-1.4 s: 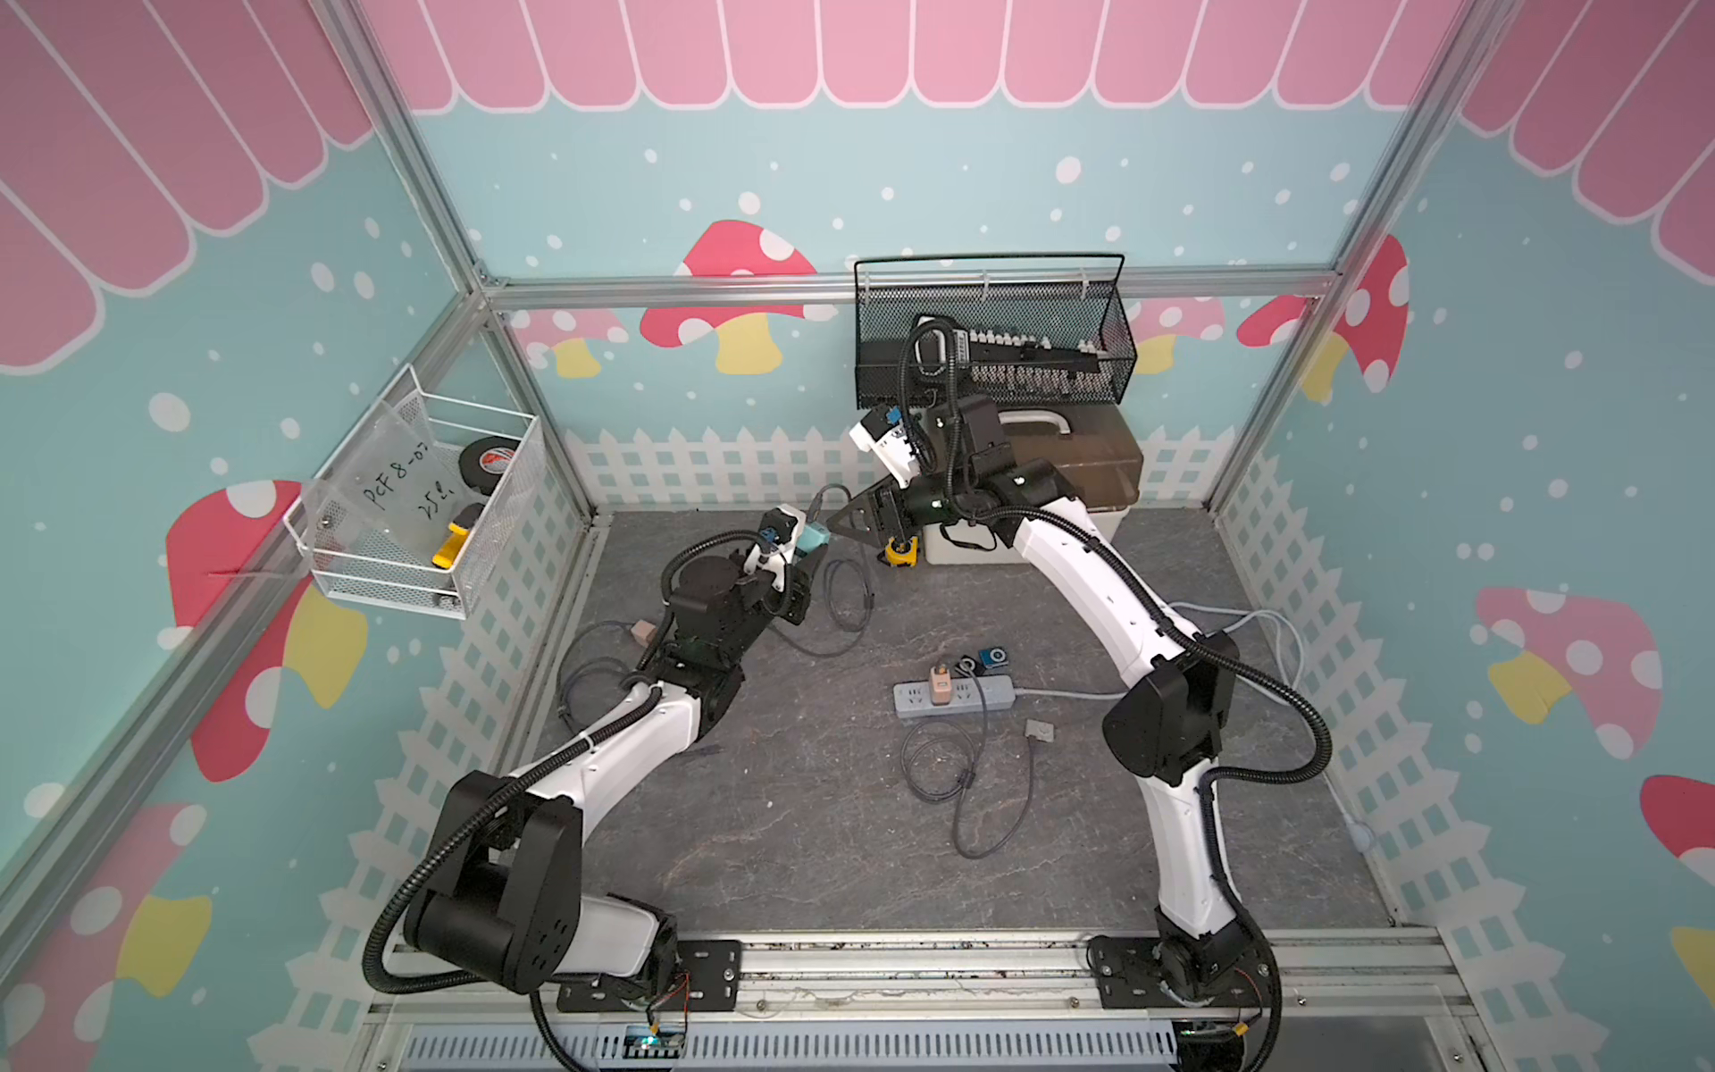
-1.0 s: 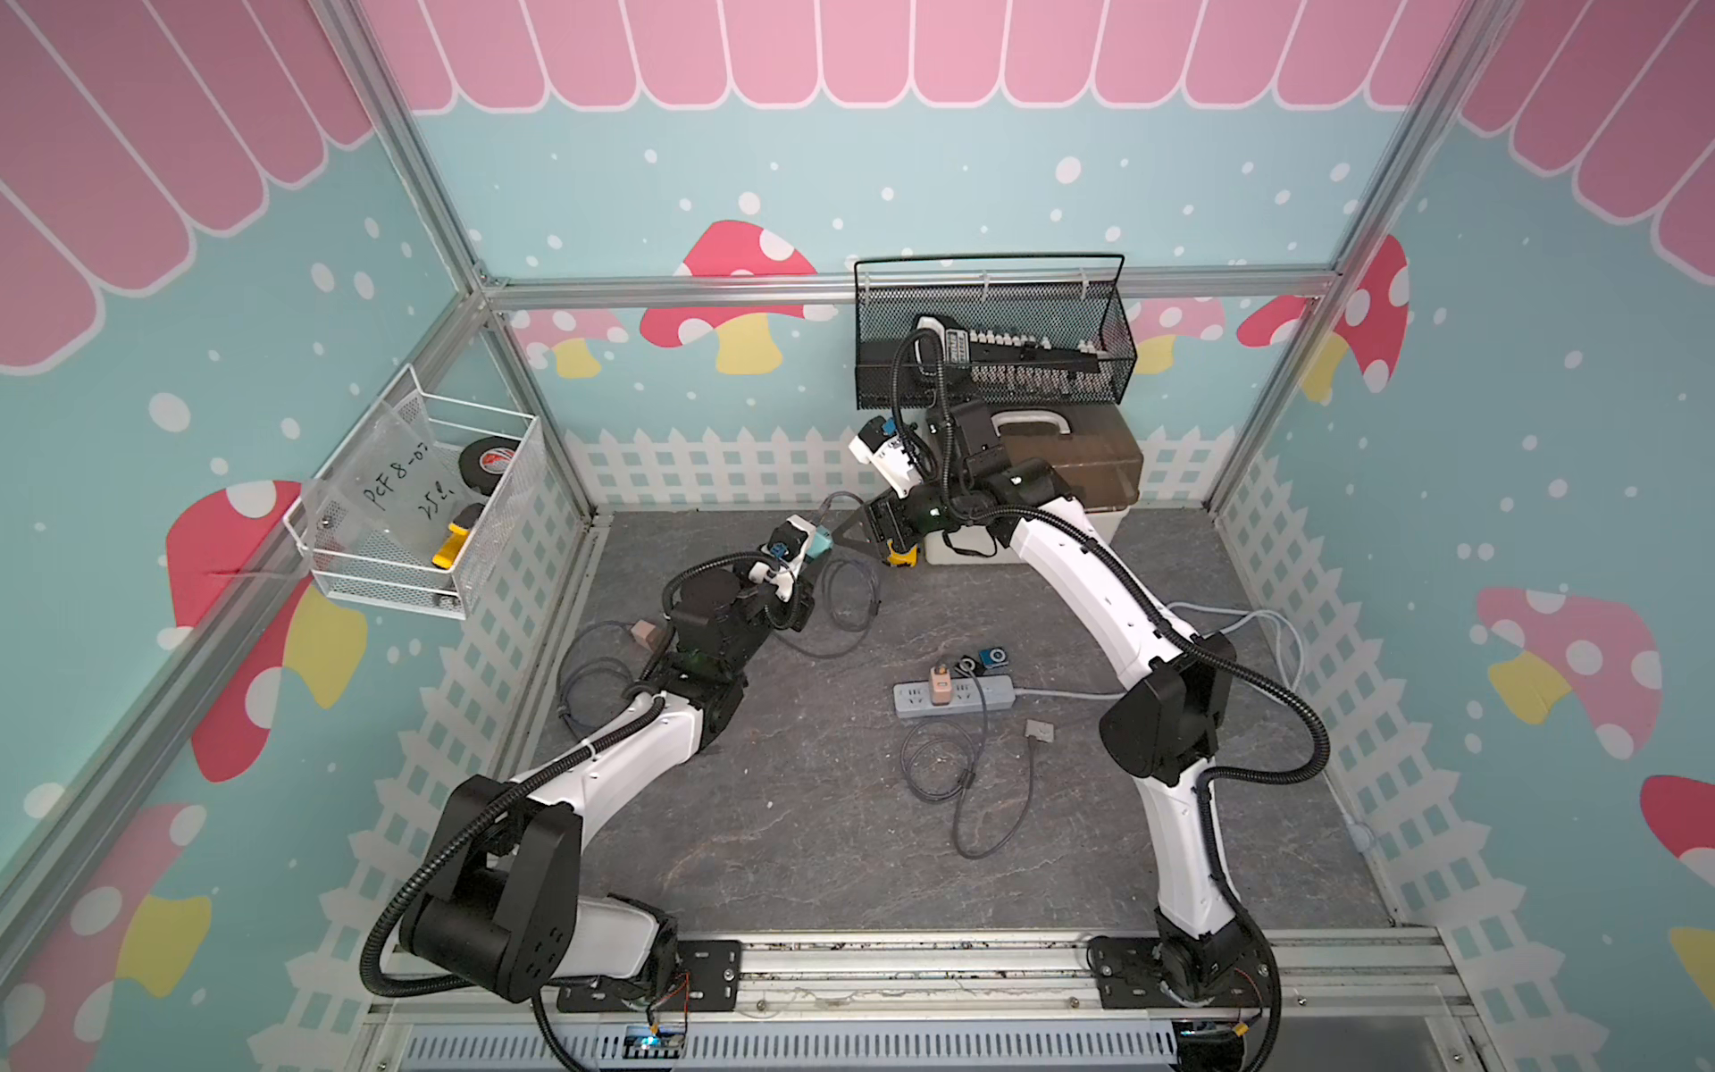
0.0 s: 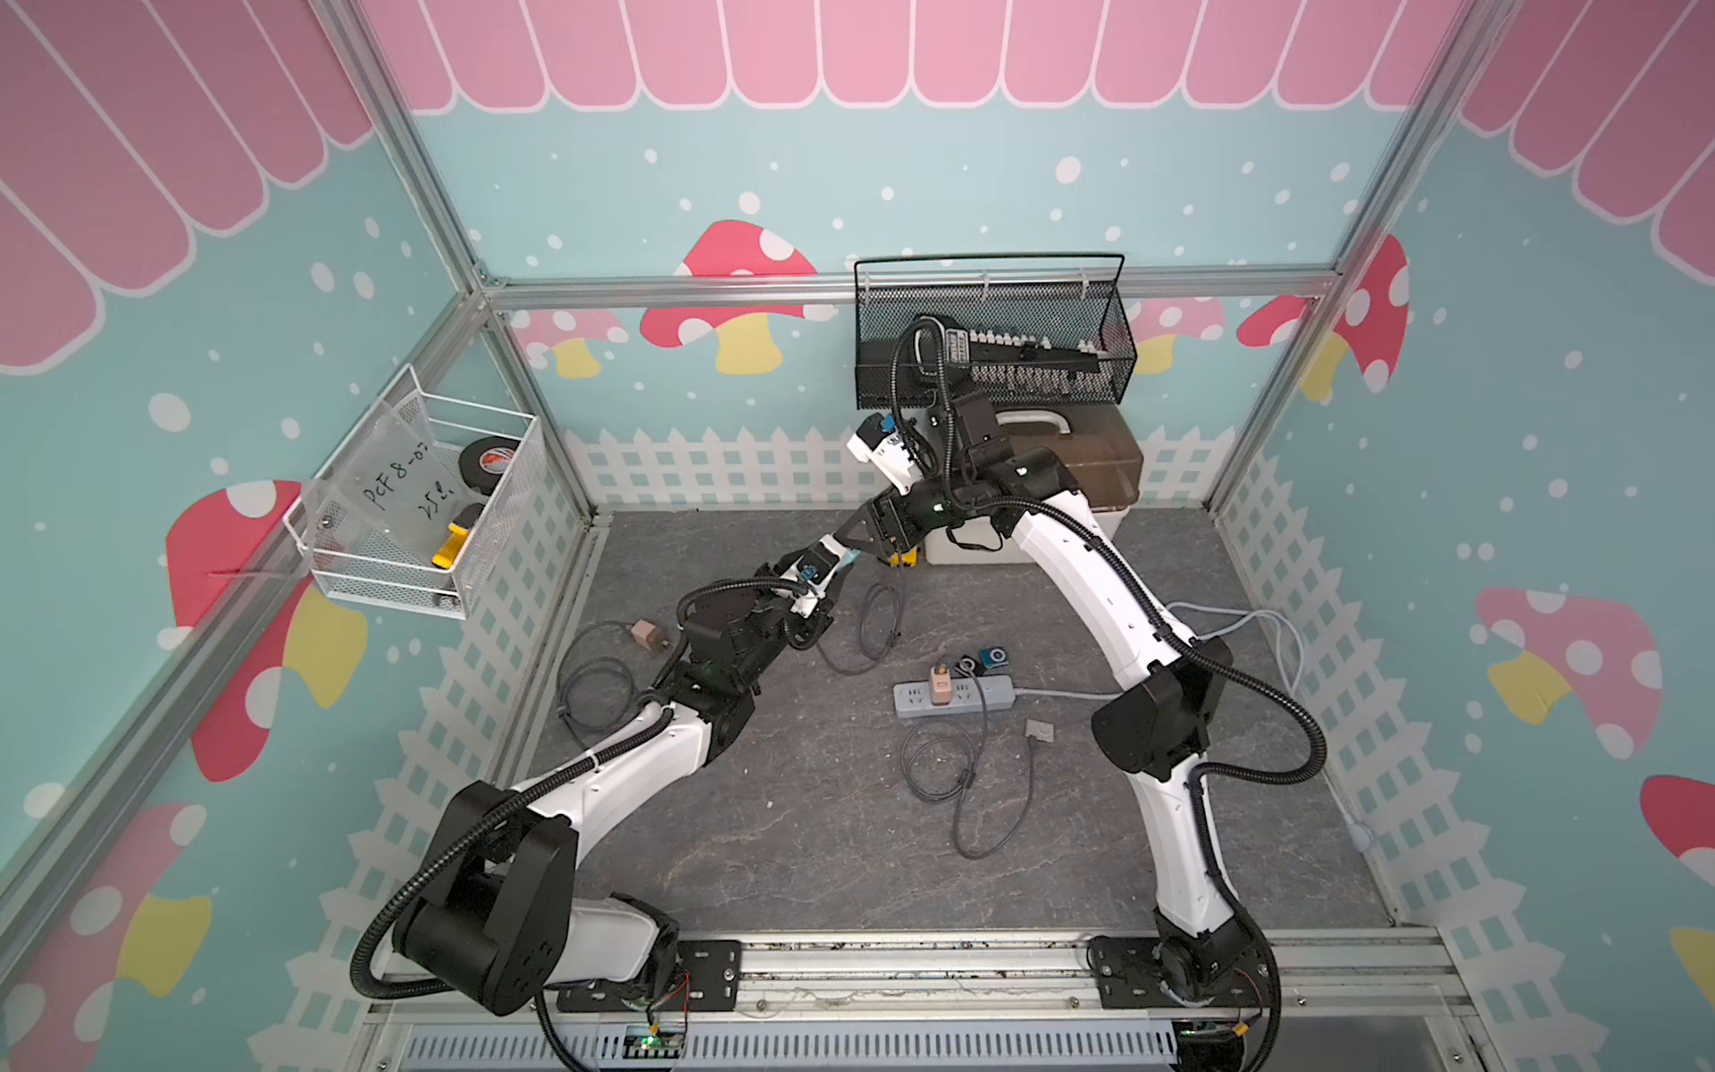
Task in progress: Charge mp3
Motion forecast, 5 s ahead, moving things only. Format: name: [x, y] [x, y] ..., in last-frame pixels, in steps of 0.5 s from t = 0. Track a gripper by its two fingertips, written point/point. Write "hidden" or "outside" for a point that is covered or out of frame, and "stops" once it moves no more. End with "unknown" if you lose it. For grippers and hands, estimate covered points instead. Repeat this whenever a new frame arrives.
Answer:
teal charger plug: [847, 552] [875, 536] [902, 520] [930, 504] [953, 542] [976, 581] [1000, 619] [984, 645] [968, 670] stops
grey cable of teal charger: [868, 619] [892, 609] [916, 599] [941, 590] [987, 611] [1033, 632] [1080, 654] stops
robot's left gripper: [826, 545]/[848, 564] [837, 548]/[858, 567] [833, 545]/[860, 570] [775, 527]/[840, 566] [787, 551]/[847, 585] [817, 575]/[869, 609] [816, 580]/[867, 613] [816, 590]/[866, 622] [815, 601]/[864, 632] stops
robot's right gripper: [837, 534]/[864, 520] [840, 548]/[854, 543] [845, 552]/[851, 549] [931, 493]/[940, 489] [1024, 461]/[1034, 455] [1036, 540]/[1042, 531] [1001, 626]/[1002, 617] [977, 657]/[976, 647] [970, 678]/[969, 669] stops

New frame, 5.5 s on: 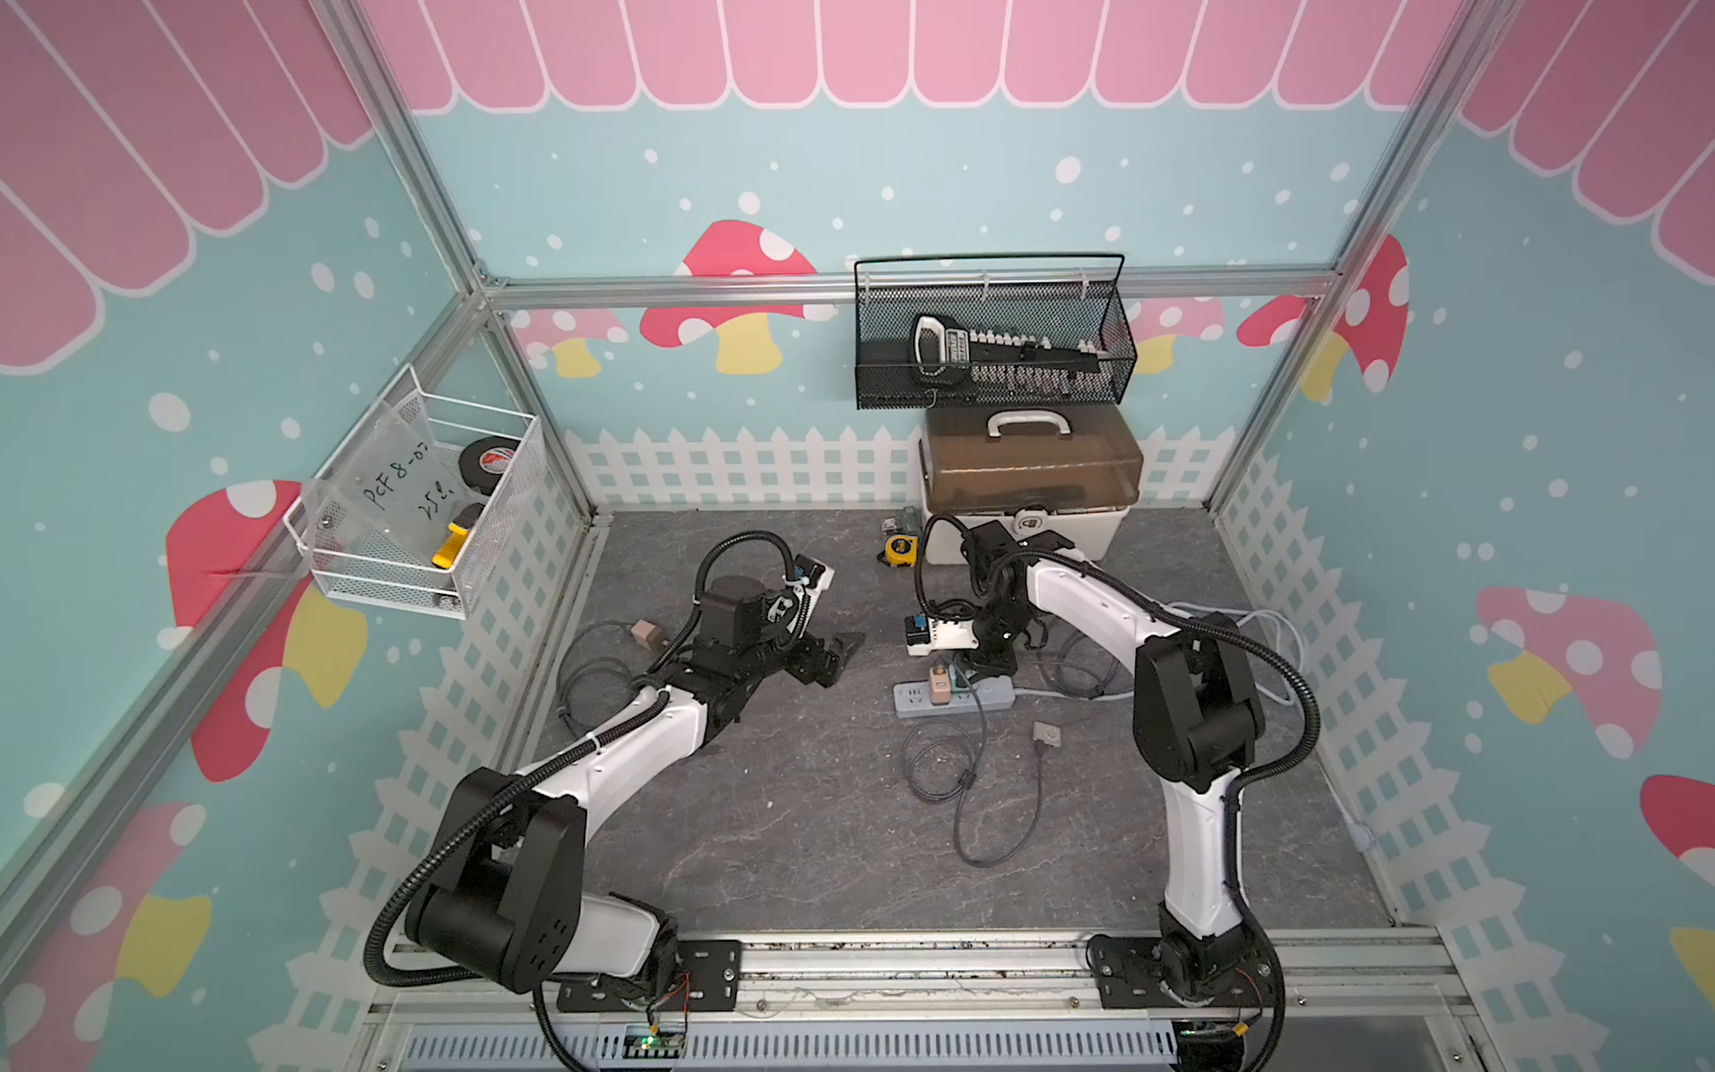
teal charger plug: [962, 673] [959, 673] [930, 667] [902, 654] [879, 643] stops
white power strip: [954, 697] [954, 697] [922, 689] [894, 674] [871, 662] stops
pink charger plug: [941, 686] [941, 686] [908, 675] [879, 659] [855, 646] stops
silver mp3 player: [1048, 734] [1064, 745] [1072, 745] hidden hidden hidden hidden [1083, 737] stops
grey cable of teal charger: [1075, 665] [1075, 665] [1056, 681] [1020, 693] [991, 702] [989, 702] [988, 702] [986, 702] [986, 702] [986, 702] [986, 677]
grey cable of pink charger: [973, 785] [975, 788] [967, 783] [954, 769] [943, 758] stops
robot's left gripper: [812, 606]/[861, 638] [813, 608]/[862, 640] [798, 597]/[851, 626] [764, 587]/[822, 611] [769, 579]/[826, 606] [814, 552]/[868, 592] [867, 543]/[914, 586] [880, 535]/[926, 576] [884, 533]/[929, 574] [889, 528]/[934, 569] [910, 507]/[951, 541]
robot's right gripper: [960, 685]/[960, 676] [960, 687]/[960, 678] [926, 675]/[929, 666] [875, 648]/[878, 639] [883, 637]/[896, 607] [963, 608]/[980, 576] [1089, 645]/[1107, 632] [1092, 684]/[1105, 675] [1100, 695]/[1107, 690] [1105, 688]/[1105, 688] [1088, 618]/[1088, 618]

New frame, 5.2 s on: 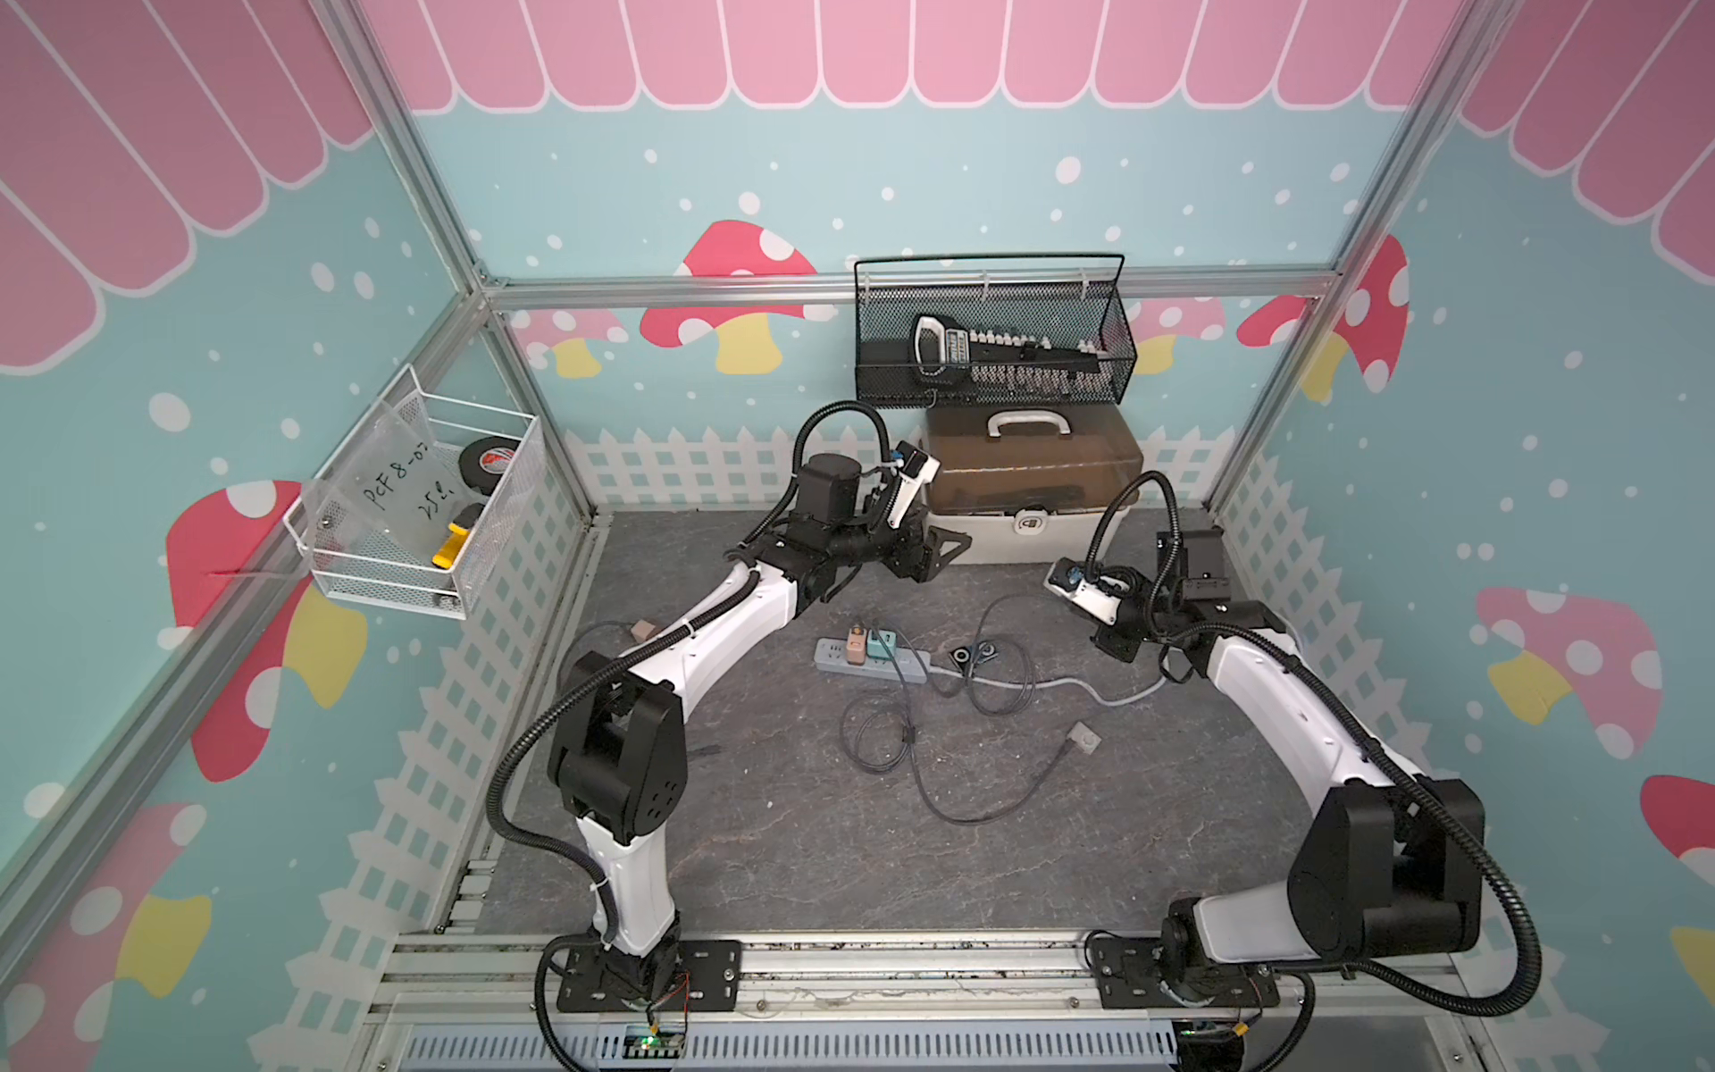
robot's left gripper: [931, 513]/[968, 543] [1002, 544]/[1037, 574] [1004, 562]/[1037, 579] [1013, 577]/[1037, 584] [1017, 581]/[1034, 584] [1025, 580]/[1028, 581] [1014, 578]/[1015, 578] [1003, 586]/[1005, 588] [1007, 625]/[1007, 627] [1018, 632]/[1019, 634] [1018, 634]/[1019, 637]
robot's right gripper: [1074, 609]/[1074, 609] [1059, 600]/[1059, 600] [1059, 582]/[1059, 582] [1047, 576]/[1047, 576] [1033, 581]/[1033, 581] [1032, 579]/[1032, 579] [1035, 594]/[1055, 557] [1048, 601]/[1061, 571] [1036, 630]/[1042, 608] [1025, 639]/[1027, 624] [1023, 646]/[1025, 634]

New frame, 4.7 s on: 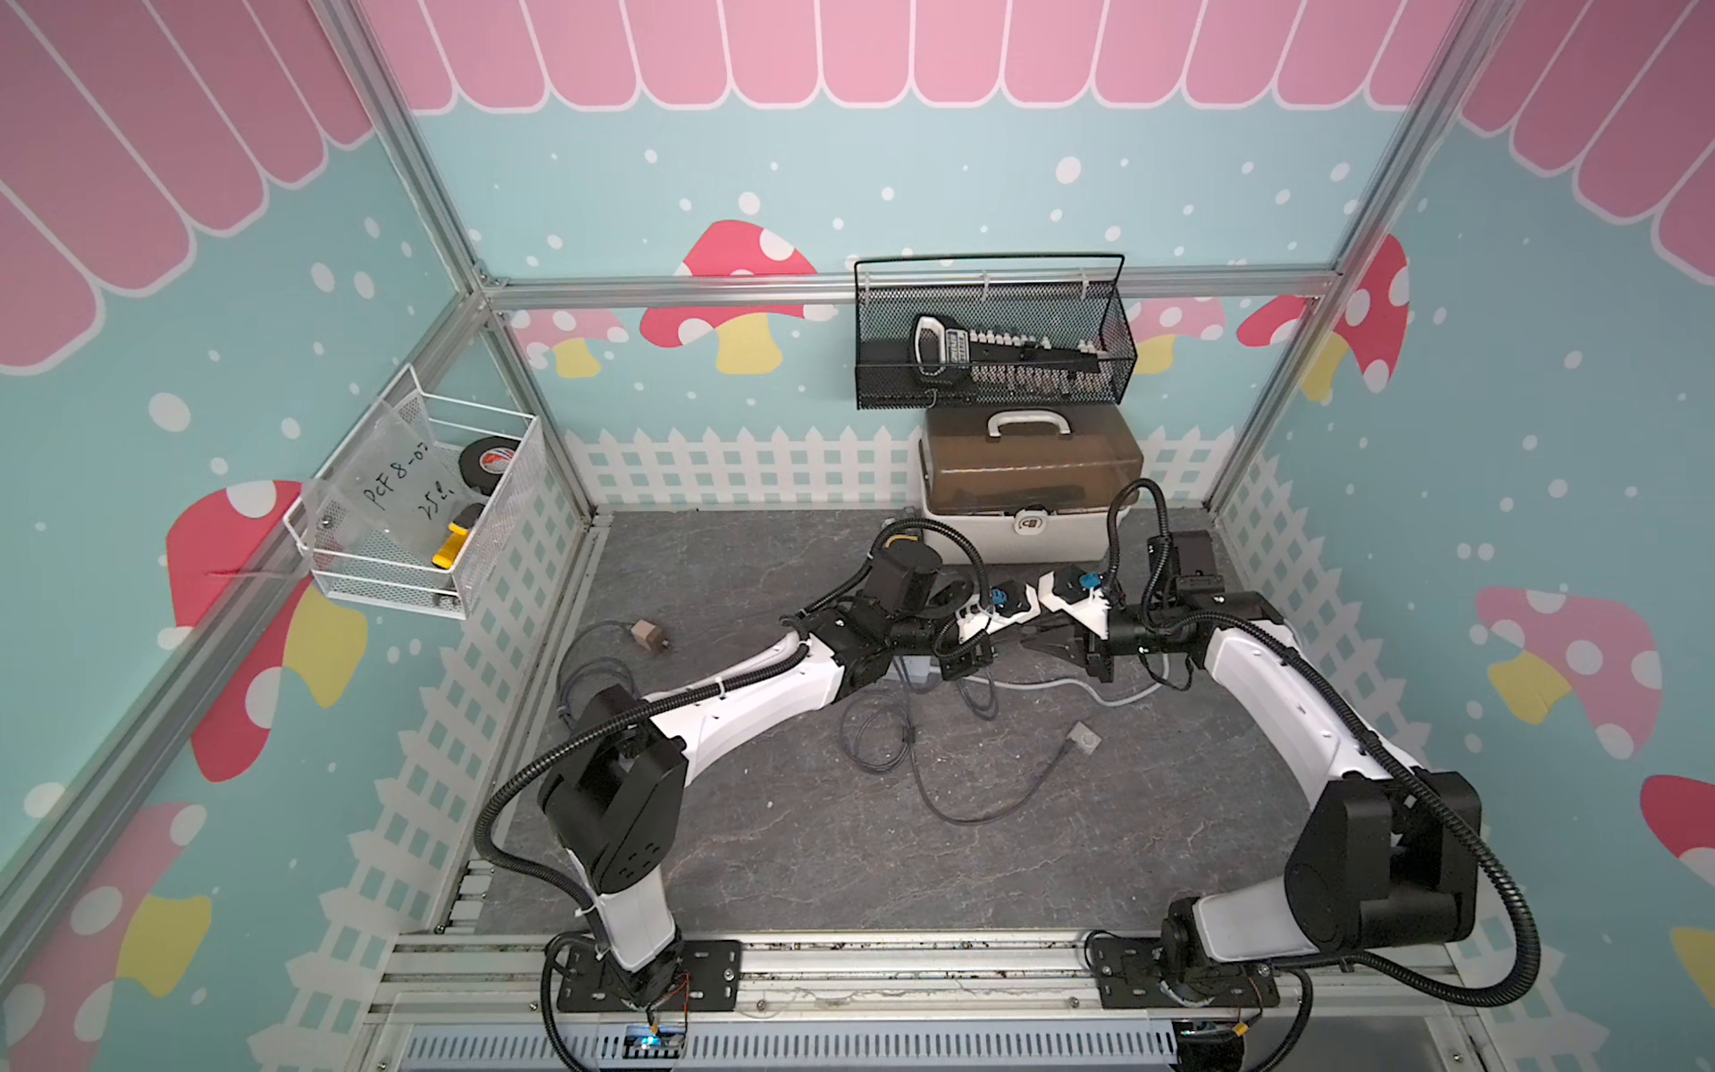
robot's left gripper: [1020, 631]/[1020, 634] [1016, 639]/[1016, 642] [1014, 639]/[1015, 642] [998, 627]/[1003, 647] [1006, 626]/[1011, 643] [1014, 627]/[1017, 641] [1017, 632]/[1018, 635] [977, 626]/[978, 629] [959, 637]/[960, 640] stops
robot's right gripper: [1023, 642]/[1024, 633] [1023, 652]/[1026, 632] [1024, 644]/[1025, 642] [1024, 643]/[1024, 642] [1023, 639]/[1023, 638] [1023, 640]/[1023, 639] [1023, 638]/[1023, 637] [1037, 631]/[1045, 605] [1013, 638]/[1021, 612] [993, 667]/[994, 639] [981, 665]/[981, 636]

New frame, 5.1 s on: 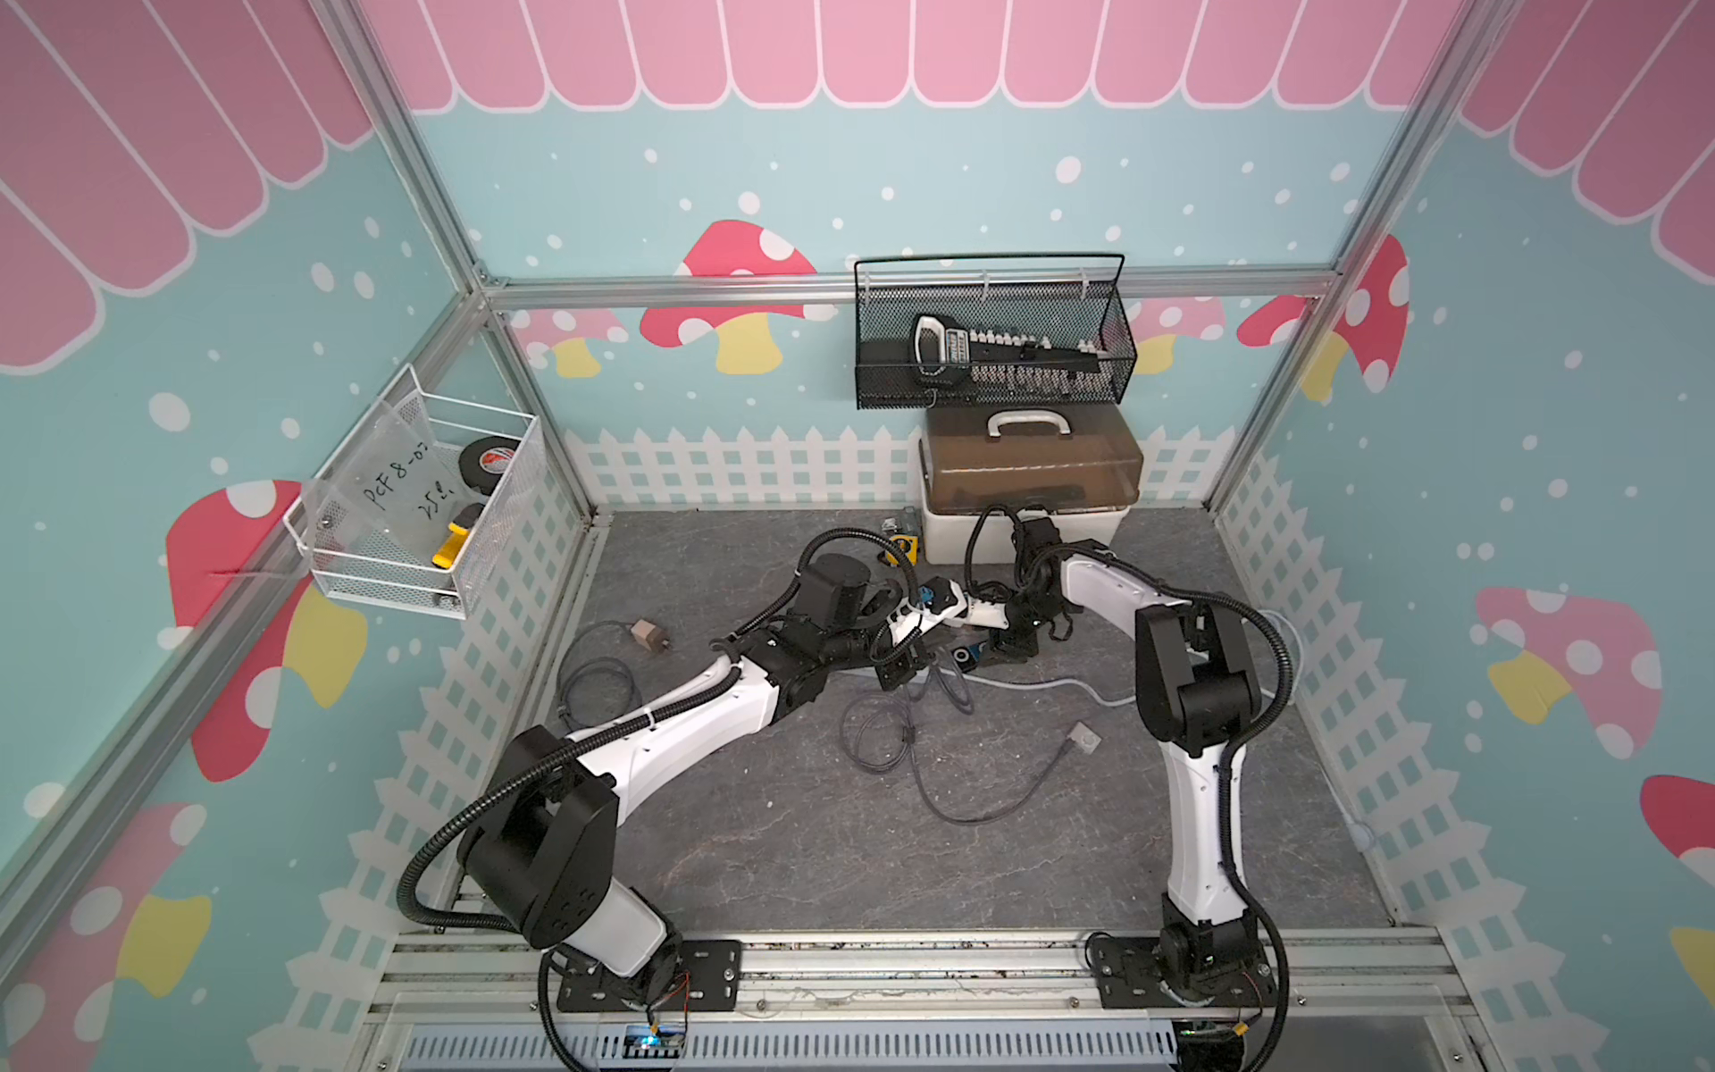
blue mp3 player: [983, 651] [986, 643] hidden hidden hidden hidden hidden [1008, 613] [1019, 596] stops
robot's left gripper: [949, 633]/[950, 636] [945, 630]/[946, 632] [940, 634]/[941, 637] [939, 636]/[940, 639] [938, 634]/[939, 637] [939, 632]/[940, 635] [939, 624]/[941, 627] [945, 594]/[946, 596] [977, 592]/[978, 595] [990, 596]/[992, 599] [993, 602]/[995, 604]
robot's right gripper: [979, 663]/[980, 635] [980, 650]/[988, 636] [982, 645]/[999, 636] [980, 649]/[1000, 645] [983, 652]/[1004, 649] [982, 651]/[998, 648] [987, 655]/[997, 652] [1011, 618]/[1022, 614] stops

